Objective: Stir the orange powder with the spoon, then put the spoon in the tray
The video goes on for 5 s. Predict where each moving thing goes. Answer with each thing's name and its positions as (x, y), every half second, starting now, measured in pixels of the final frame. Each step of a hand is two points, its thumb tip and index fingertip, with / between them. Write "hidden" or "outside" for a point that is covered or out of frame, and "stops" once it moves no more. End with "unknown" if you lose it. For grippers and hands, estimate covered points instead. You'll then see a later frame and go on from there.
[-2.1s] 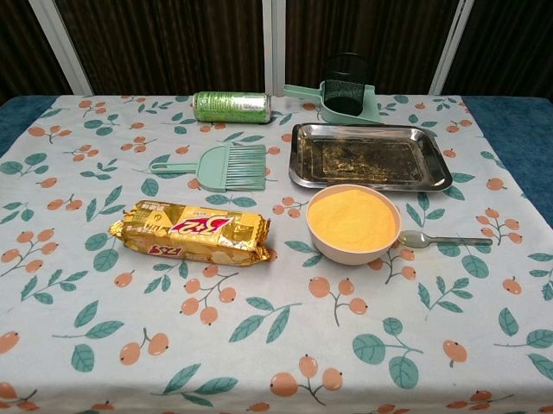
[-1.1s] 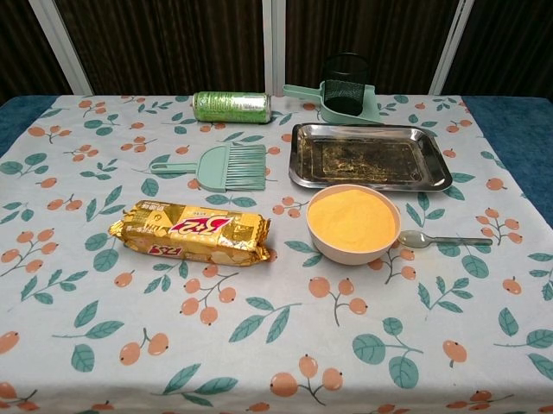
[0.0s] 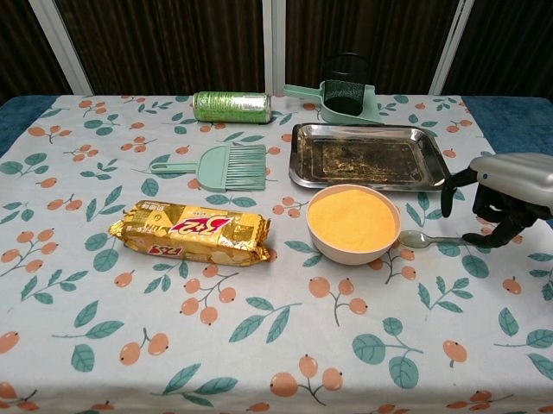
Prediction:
translucent grey plastic spoon: (444, 240) (444, 240) (443, 240) (443, 217) (411, 190) (361, 201) (357, 204) (357, 204) (357, 204) (360, 203) (372, 175)
silver robot hand with black fingers: (464, 237)/(446, 215) (459, 247)/(446, 232) (450, 247)/(442, 235) (451, 221)/(443, 211) (421, 190)/(413, 182) (378, 201)/(359, 186) (376, 204)/(354, 187) (372, 204)/(359, 194) (372, 205)/(360, 196) (372, 199)/(363, 193) (384, 164)/(374, 160)

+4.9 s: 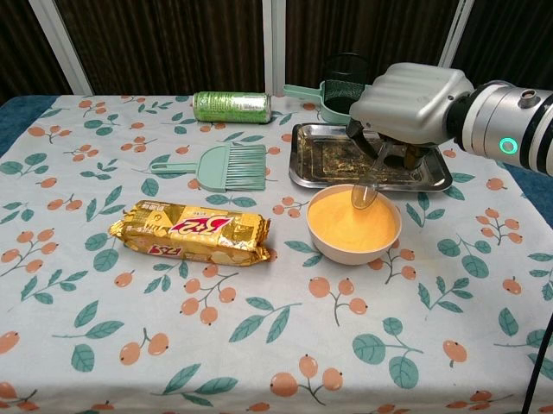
translucent grey plastic spoon: (373, 173) (368, 180) (354, 204) (363, 184) (362, 184) (356, 199) (367, 184) (356, 188) (359, 176) (353, 192) (361, 177)
silver robot hand with black fingers: (386, 161)/(376, 158) (378, 173)/(365, 166) (362, 196)/(350, 190) (374, 169)/(361, 165) (371, 171)/(358, 167) (365, 193)/(352, 188) (379, 173)/(368, 168) (366, 179)/(354, 173) (367, 167)/(353, 161) (362, 185)/(349, 178) (370, 168)/(356, 161)

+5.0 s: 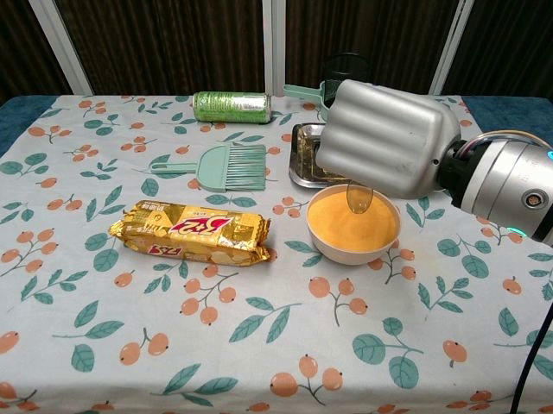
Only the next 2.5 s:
translucent grey plastic spoon: (361, 177) (363, 154) (379, 130) (372, 162) (370, 169) (370, 169)
silver robot hand with black fingers: (370, 168)/(356, 161) (374, 145)/(362, 139) (394, 125)/(385, 115) (387, 158)/(376, 136) (411, 137)/(401, 113) outside

